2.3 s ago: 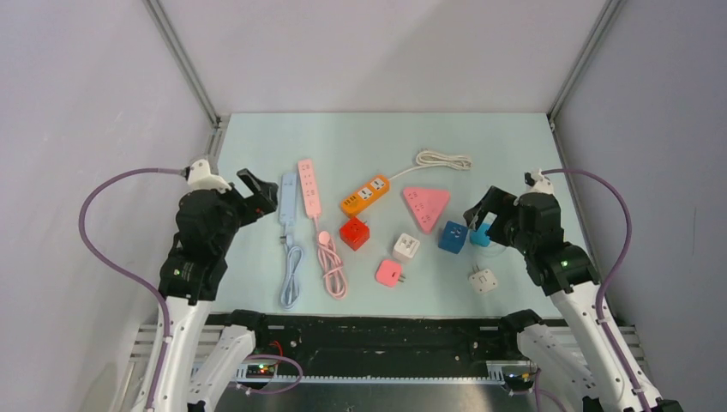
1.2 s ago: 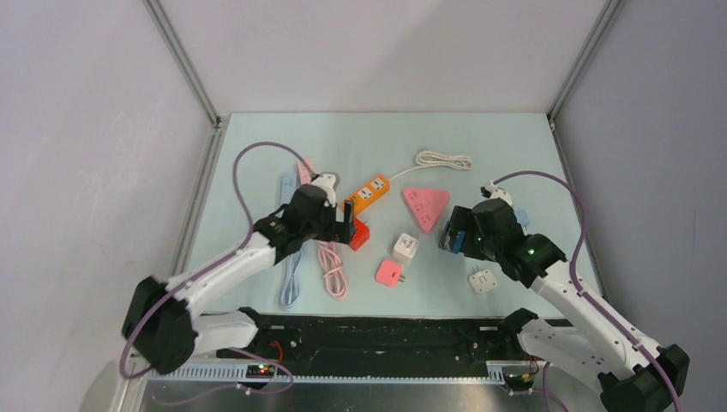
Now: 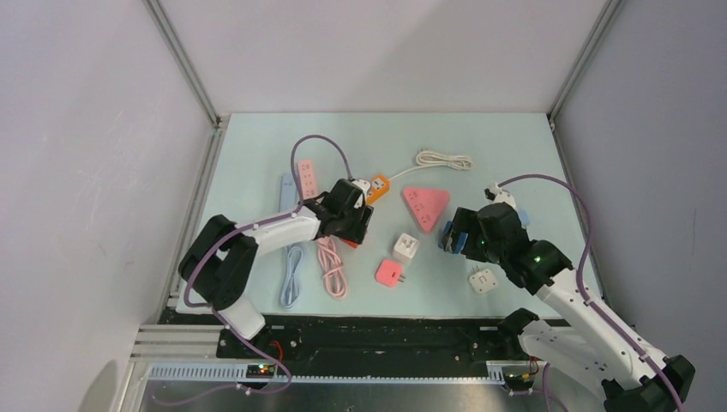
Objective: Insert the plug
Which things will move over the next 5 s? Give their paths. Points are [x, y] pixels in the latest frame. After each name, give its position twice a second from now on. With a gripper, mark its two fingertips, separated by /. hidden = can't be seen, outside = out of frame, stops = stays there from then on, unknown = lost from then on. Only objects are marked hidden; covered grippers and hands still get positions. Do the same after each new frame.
red cube plug adapter: [354, 233] [364, 233] [374, 232] [381, 233] [379, 242] [376, 251] [374, 244] [376, 224] [380, 203] [384, 183] [382, 182]
robot's left gripper: [344, 229]/[363, 236] [363, 216]/[380, 227] [378, 228]/[387, 246] [382, 234]/[388, 252] [381, 247]/[382, 267] [379, 253]/[378, 273] [379, 250]/[379, 275] [378, 214]/[384, 240] [379, 187]/[383, 196] [378, 186]/[381, 190] [380, 184]/[383, 188]
robot's right gripper: [443, 240]/[473, 247] [432, 241]/[460, 247] [399, 236]/[420, 236] [387, 244]/[405, 235] [382, 259]/[388, 244] [379, 266]/[382, 248] [378, 263]/[381, 246] [385, 231]/[390, 217] [391, 205]/[395, 197] [395, 183]/[396, 182] [391, 182]/[392, 183]

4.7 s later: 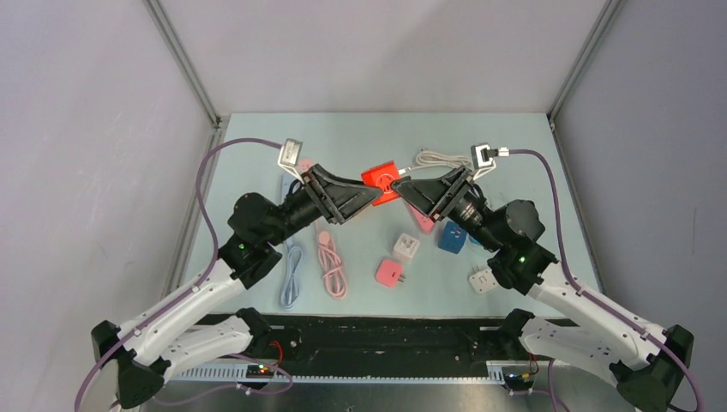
red cube plug adapter: [383, 183] [374, 180] [351, 178] [348, 192] [345, 199] [343, 204] [346, 211] [342, 219] [349, 230] [326, 222] [304, 212]
orange power strip: [365, 195] [365, 195] [365, 195] [365, 195] [366, 196] [366, 198] [362, 230] [364, 240] [365, 244] [365, 244] [357, 238]
robot's left gripper: [378, 185]/[381, 189] [378, 182]/[381, 185] [331, 187]/[345, 183] [335, 204]/[348, 201] [332, 203]/[345, 201] [329, 206]/[343, 205] [332, 212]/[346, 211] [328, 224]/[341, 215] [341, 238]/[350, 220] [324, 237]/[335, 220] [294, 221]/[309, 206]
robot's right gripper: [392, 181]/[393, 182] [392, 181]/[393, 182] [424, 172]/[437, 184] [393, 163]/[409, 171] [386, 164]/[397, 169] [390, 179]/[394, 181] [384, 205]/[386, 206] [390, 194]/[402, 202] [414, 203]/[428, 211] [392, 227]/[399, 227] [366, 259]/[366, 259]

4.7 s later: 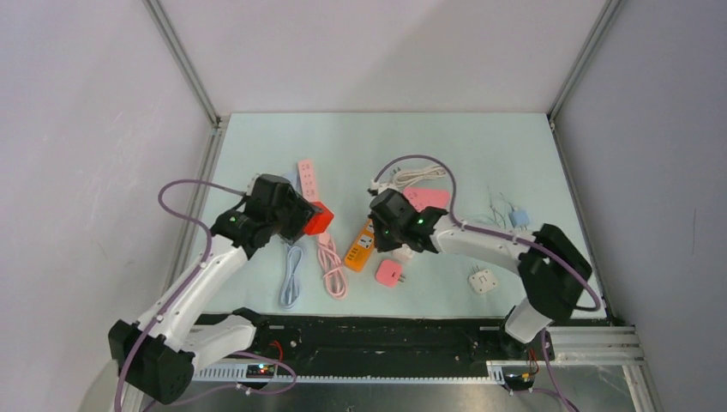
red cube plug adapter: [317, 219] [295, 207] [291, 209] [310, 204] [324, 200] [326, 204] [326, 202] [327, 201] [329, 202] [332, 204] [335, 206]
orange power strip: [365, 244] [352, 235] [341, 220] [337, 211] stops
robot's left gripper: [307, 227]/[319, 211] [281, 214]/[297, 200] [271, 214]/[289, 201] [295, 207]/[313, 196] [320, 202]/[337, 193] [317, 208]/[335, 200] [317, 203]/[335, 195] [318, 204]/[336, 196] [320, 202]/[338, 195] [325, 206]/[342, 198] [326, 208]/[343, 199]
robot's right gripper: [376, 244]/[376, 244] [356, 260]/[356, 260] [329, 228]/[329, 228] [375, 196]/[375, 196] [423, 234]/[429, 235] [435, 227]/[449, 230] [441, 224]/[454, 228] [444, 224]/[456, 228] stops

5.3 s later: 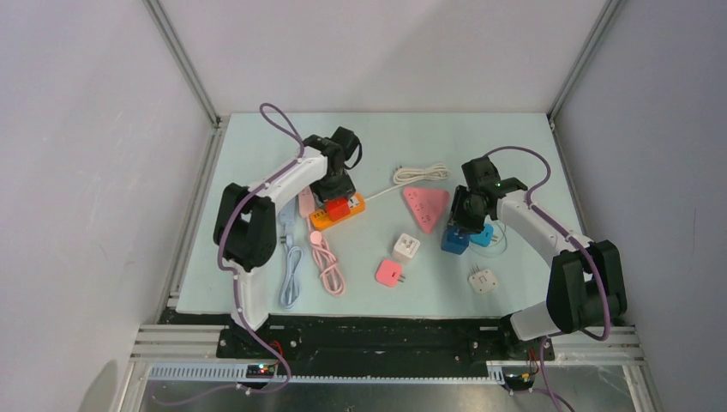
red cube plug adapter: [336, 207] [336, 207] [335, 204] [335, 204] [335, 204] [335, 204] [335, 204] [335, 204] [335, 204] [337, 206] [355, 223]
orange power strip: [337, 211] [337, 211] [337, 211] [337, 211] [337, 211] [337, 211] [337, 211] [337, 211] [337, 211] [340, 215] [355, 231]
robot's left gripper: [326, 208]/[344, 201] [326, 207]/[344, 201] [317, 204]/[345, 197] [312, 181]/[343, 173] [313, 199]/[341, 188] [302, 178]/[330, 165] [303, 174]/[329, 162] [308, 184]/[331, 172] [322, 182]/[323, 181] [321, 216]/[322, 216] [342, 232]/[342, 231]
robot's right gripper: [448, 227]/[460, 231] [450, 227]/[464, 232] [443, 210]/[468, 219] [427, 209]/[452, 215] [391, 233]/[419, 228] [390, 247]/[412, 233] [396, 253]/[414, 239] [393, 249]/[413, 236] [391, 237]/[411, 226] [388, 236]/[410, 227] [387, 240]/[408, 234]

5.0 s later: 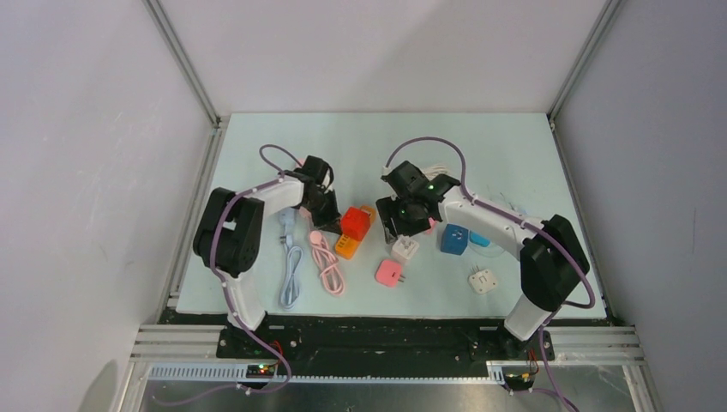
white cube plug adapter: [406, 247] [406, 247] [406, 247] [406, 247] [406, 247] [406, 247] [406, 247] [405, 247] [403, 246] [398, 236] [375, 201]
robot's left gripper: [342, 232]/[343, 231] [320, 199]/[328, 195] [334, 203]/[342, 199] [343, 218]/[350, 216] [342, 228]/[347, 226] [342, 227]/[347, 225] [340, 207]/[351, 204] [322, 180]/[344, 174] [312, 176]/[336, 170] [312, 175]/[336, 169] [327, 158]/[345, 156]
robot's right gripper: [387, 240]/[408, 234] [388, 241]/[408, 233] [353, 208]/[363, 206] [359, 216]/[368, 214] [358, 230]/[368, 226] [370, 256]/[379, 251] [361, 232]/[387, 223] [397, 251]/[423, 239] [398, 253]/[415, 242] [394, 244]/[411, 237] [376, 193]/[383, 198]

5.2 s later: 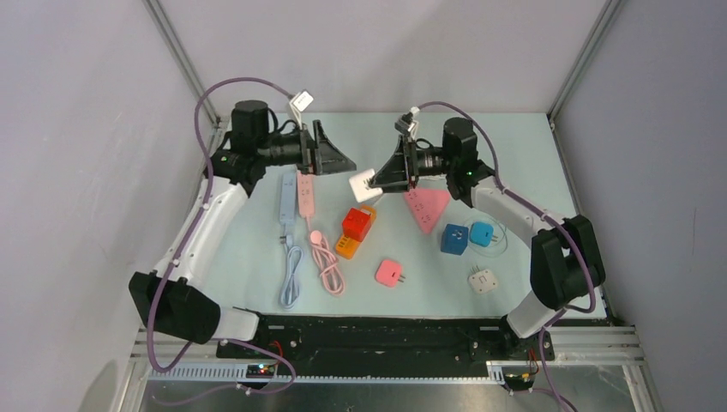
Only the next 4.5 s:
white cube plug adapter: [365, 186] [359, 190] [357, 193] [355, 192] [351, 187] [343, 188] stops
robot's left gripper: [343, 165]/[356, 166] [354, 187]/[359, 187] [355, 191]/[359, 189] [355, 191]/[359, 188] [345, 182]/[353, 169] [341, 195]/[345, 175] stops
robot's right gripper: [369, 184]/[371, 190] [364, 184]/[359, 194] [362, 189]/[357, 199] [360, 185]/[361, 192] [369, 182]/[389, 178] [352, 209]/[369, 181] [340, 210]/[350, 180] [346, 204]/[355, 175] [342, 197]/[348, 176] [341, 197]/[347, 175]

